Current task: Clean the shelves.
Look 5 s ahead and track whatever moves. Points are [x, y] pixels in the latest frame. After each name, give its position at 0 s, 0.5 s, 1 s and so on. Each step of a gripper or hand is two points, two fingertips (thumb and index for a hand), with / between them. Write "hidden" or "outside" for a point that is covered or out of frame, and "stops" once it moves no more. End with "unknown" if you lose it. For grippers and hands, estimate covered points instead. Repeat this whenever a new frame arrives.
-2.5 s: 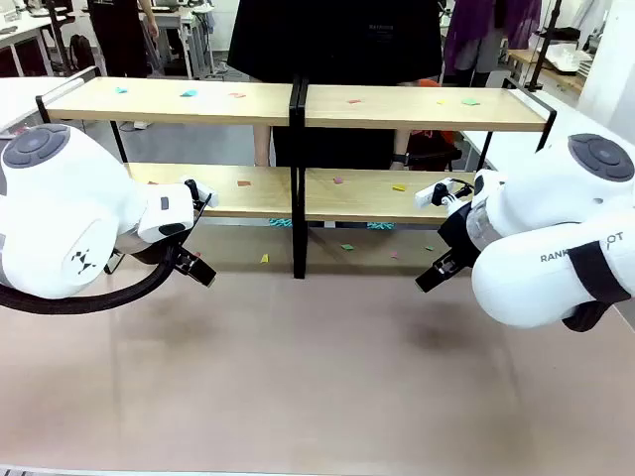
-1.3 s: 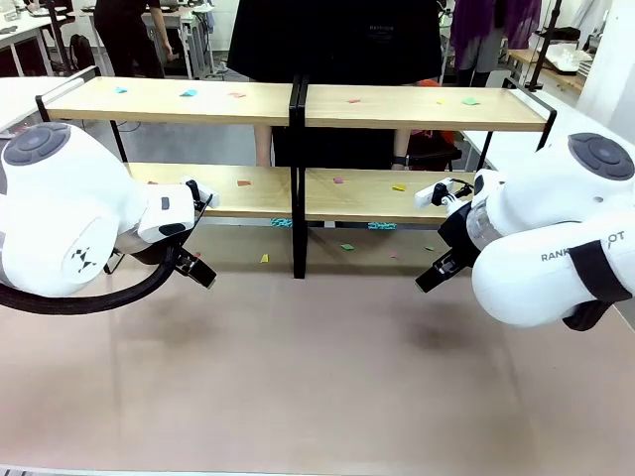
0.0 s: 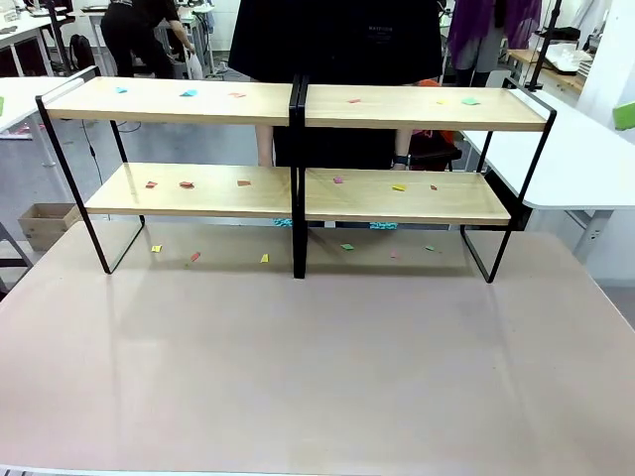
turquoise microfiber duster: [383, 203] [359, 146] [334, 89] [332, 15] [382, 5] [392, 8] [435, 25] [417, 38] [421, 39] [423, 38] [425, 34]
left gripper: outside outside outside [71, 95]/[50, 105] [76, 94]/[55, 103] [77, 92]/[56, 101] [78, 86]/[56, 97] [72, 108]/[62, 112] outside outside outside
right gripper: [615, 119]/[633, 139] [603, 120]/[625, 139] [591, 121]/[616, 139] [592, 115]/[619, 134] [608, 109]/[633, 129] [614, 101]/[633, 124] [613, 101]/[633, 124] [613, 104]/[633, 127] [615, 105]/[633, 128] stops
hand on the right: [387, 193]/[389, 206] [375, 144]/[372, 157] [363, 94]/[355, 109] [355, 24]/[339, 42] [375, 0]/[365, 3] [389, 2]/[379, 8] [389, 40]/[385, 52] [376, 38]/[372, 51] [378, 28]/[379, 44] [381, 20]/[384, 38] [383, 18]/[386, 36]

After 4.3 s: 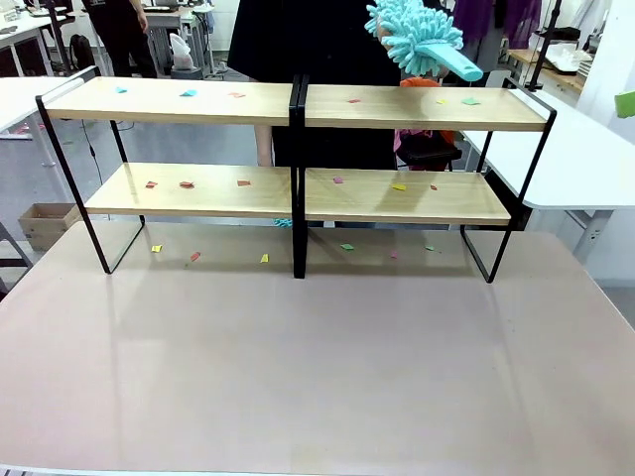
turquoise microfiber duster: [423, 40] [424, 35] [425, 34] [426, 38] [427, 39] [422, 33] [419, 29] [418, 27] [417, 24] [418, 21] [439, 33]
right gripper: [616, 106]/[633, 129] [615, 109]/[633, 131] [615, 109]/[633, 132] [615, 109]/[633, 132] [607, 111]/[631, 135] [521, 47]/[550, 92] [470, 13]/[489, 79] [444, 1]/[455, 70] [433, 9]/[439, 58] [429, 24]/[433, 47] [433, 29]/[437, 42]
hand on the right: [380, 22]/[383, 40] [382, 19]/[385, 36] [383, 18]/[386, 36] [384, 20]/[387, 38] [385, 23]/[388, 40] [382, 18]/[386, 31] [380, 15]/[385, 28] [380, 13]/[384, 27] [379, 11]/[384, 25] [373, 12]/[383, 32] [364, 34]/[380, 63]

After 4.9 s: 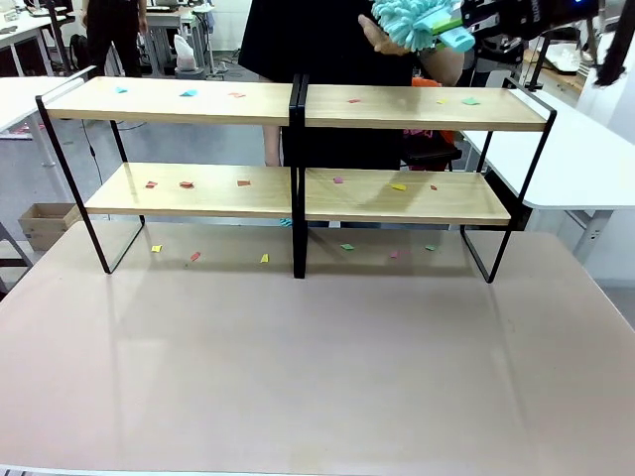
turquoise microfiber duster: [422, 21] [506, 80] [590, 139] [588, 161] [585, 178] [585, 178] [584, 178] [529, 117] [461, 40] [598, 99] [616, 202]
turquoise microfiber duster: [289, 201] [284, 202] [280, 203] [284, 202] [293, 201] [324, 139] [325, 138] [299, 96] [269, 40] [257, 55] [216, 59]
blue paper scrap: [189, 93] [189, 93] [189, 93] [189, 93] [189, 93] [189, 93] [189, 93] [189, 93] [189, 93] [182, 93] [166, 94]
right gripper: [433, 29]/[437, 42] outside outside outside outside outside outside outside [557, 53]/[562, 42] outside outside
hand on the left: [282, 190]/[278, 201] [279, 193]/[274, 205] [276, 196]/[271, 208] [276, 193]/[271, 204] [277, 189]/[273, 201] [318, 125]/[314, 137] [324, 115]/[317, 134] [297, 69]/[289, 84] [264, 10]/[255, 17] [263, 14]/[252, 18] [245, 21]/[233, 21]
hand on the right: [360, 17]/[378, 48] [378, 104]/[388, 125] [395, 190]/[399, 203] [391, 192]/[394, 205] [377, 190]/[376, 203] [332, 149]/[322, 159] [350, 114]/[340, 123] [370, 143]/[365, 155] [385, 188]/[387, 202] stops

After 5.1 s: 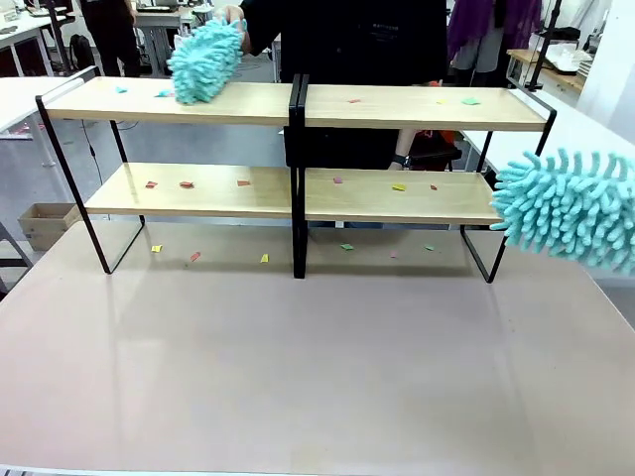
turquoise microfiber duster: [620, 223] [620, 223] [618, 215] [614, 193] [608, 152] [605, 133] [603, 127] [559, 62] [496, 10] [446, 36] [400, 78]
turquoise microfiber duster: [208, 59] [145, 57] [126, 54] [121, 33] [185, 26] [272, 108] [274, 201] [270, 198] hidden [274, 201] [274, 193]
blue paper scrap: [120, 90] hidden hidden [129, 177] stops
blue paper scrap: [163, 94] [84, 90] [95, 155] [102, 194] stops
right gripper: outside outside outside outside outside outside outside outside [609, 28]/[616, 17] [498, 71]/[508, 58] [435, 113]/[446, 101]
hand on the left: [241, 22]/[229, 22] [205, 22]/[192, 28] [187, 21]/[174, 28] [181, 15]/[168, 22] [208, 19]/[200, 30] [250, 87]/[246, 103] [267, 190]/[262, 201] [264, 200]/[257, 209] [265, 218]/[256, 224] [267, 195]/[261, 205] [268, 159]/[260, 171]
hand on the right: [385, 186]/[387, 200] [385, 186]/[387, 200] [384, 186]/[386, 200] [383, 186]/[385, 200] [379, 186]/[381, 200] [375, 186]/[377, 200] [371, 188]/[374, 202] [373, 201]/[378, 213] [375, 218]/[383, 227] [373, 196]/[377, 208] [381, 189]/[383, 203]

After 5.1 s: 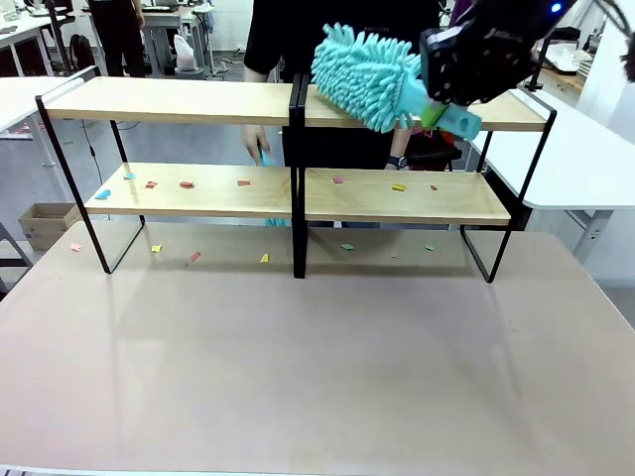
turquoise microfiber duster: [391, 87] [428, 99] [520, 63] [549, 19] [560, 45] [567, 64] [569, 75] [570, 87] [587, 152] [595, 192] [580, 227]
turquoise microfiber duster: [274, 191] [254, 109] [225, 133] [185, 150] [139, 151] [171, 163] [221, 179] [271, 195] [277, 200] hidden [275, 206]
blue paper scrap: [129, 177] [129, 177] [129, 177] [128, 177] hidden hidden hidden [119, 231] stops
blue paper scrap: [102, 194] [102, 194] [102, 194] [102, 194] hidden hidden hidden [101, 263] stops
salmon paper scrap: hidden hidden hidden [524, 170] [491, 227] [483, 242] [483, 242] [483, 242] [483, 242] [483, 242] hidden
large green paper scrap: hidden hidden hidden [534, 299] [526, 323] stops
red paper scrap: [151, 184] [151, 184] [151, 184] hidden hidden hidden hidden [111, 250] stops
red paper scrap: [187, 184] [187, 184] [180, 184] hidden hidden hidden hidden [157, 238] stops
orange paper scrap: [244, 182] [244, 182] [205, 190] [146, 195] [111, 237] [106, 247] stops
right gripper: [425, 122]/[436, 110] [457, 139]/[468, 127] [554, 96]/[563, 84] [598, 43]/[606, 33] outside outside outside outside outside outside outside
hand on the left: [268, 151]/[259, 164] [251, 63]/[236, 75] [234, 91]/[221, 101] [212, 111]/[200, 120] [189, 115]/[178, 127] [208, 130]/[198, 143] [236, 148]/[228, 160] [265, 167]/[258, 178] [268, 184]/[263, 195] [266, 206]/[258, 215] [269, 215]/[261, 224]
hand on the right: [383, 188]/[385, 202] [381, 188]/[383, 202] [381, 187]/[383, 201] [379, 186]/[381, 200] [377, 186]/[379, 200] [376, 186]/[378, 200] [375, 186]/[377, 200] [374, 186]/[376, 200] [375, 188]/[377, 202] [376, 206]/[382, 217] [378, 216]/[384, 225]

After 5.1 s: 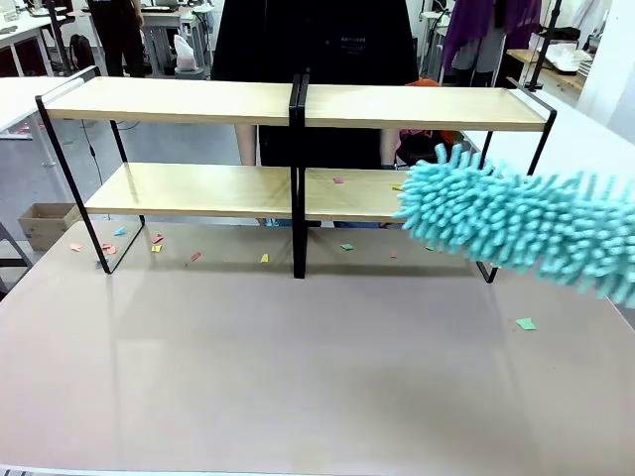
turquoise microfiber duster: [575, 236] [551, 228] [561, 232] [530, 224] [500, 215] [472, 207] [425, 178] [385, 179] [389, 194] [462, 199] [526, 194]
turquoise microfiber duster: [275, 206] [276, 201] [280, 193] [296, 201] [312, 209] [330, 215] [382, 216] [434, 215] [449, 210] [444, 196] [382, 174]
yellow paper scrap: [399, 187] hidden hidden hidden hidden hidden hidden hidden hidden hidden [519, 266]
green paper scrap: [347, 247] [347, 247] [347, 247] [347, 247] [347, 247] [347, 247] hidden hidden hidden hidden [477, 236]
small pink paper scrap: [394, 255] [394, 255] [394, 255] [394, 255] [394, 255] [394, 255] hidden hidden hidden [487, 253] [487, 253]
small green paper scrap: [430, 248] hidden hidden hidden hidden [430, 248] [430, 248] hidden hidden hidden [471, 241]
right gripper: outside outside outside outside outside [543, 232]/[554, 236] [473, 203]/[483, 206] [423, 205]/[433, 208] [426, 226]/[436, 228] [489, 239]/[499, 238] [544, 223]/[554, 222]
hand on the left: [270, 214]/[263, 224] [269, 190]/[264, 201] [279, 159]/[270, 171] [299, 161]/[290, 173] [320, 164]/[310, 176] [340, 167]/[331, 178] [375, 169]/[366, 180] [405, 167]/[397, 178] [424, 166]/[414, 174] [410, 157]/[404, 167] [353, 153]/[349, 165]
hand on the right: [378, 215]/[384, 225] [377, 190]/[380, 204] [388, 188]/[390, 202] [392, 186]/[394, 200] [396, 184]/[398, 198] [401, 182]/[403, 196] [402, 182]/[404, 196] [401, 178]/[403, 192] [401, 178]/[403, 192] [399, 178]/[401, 192] [395, 180]/[397, 194]

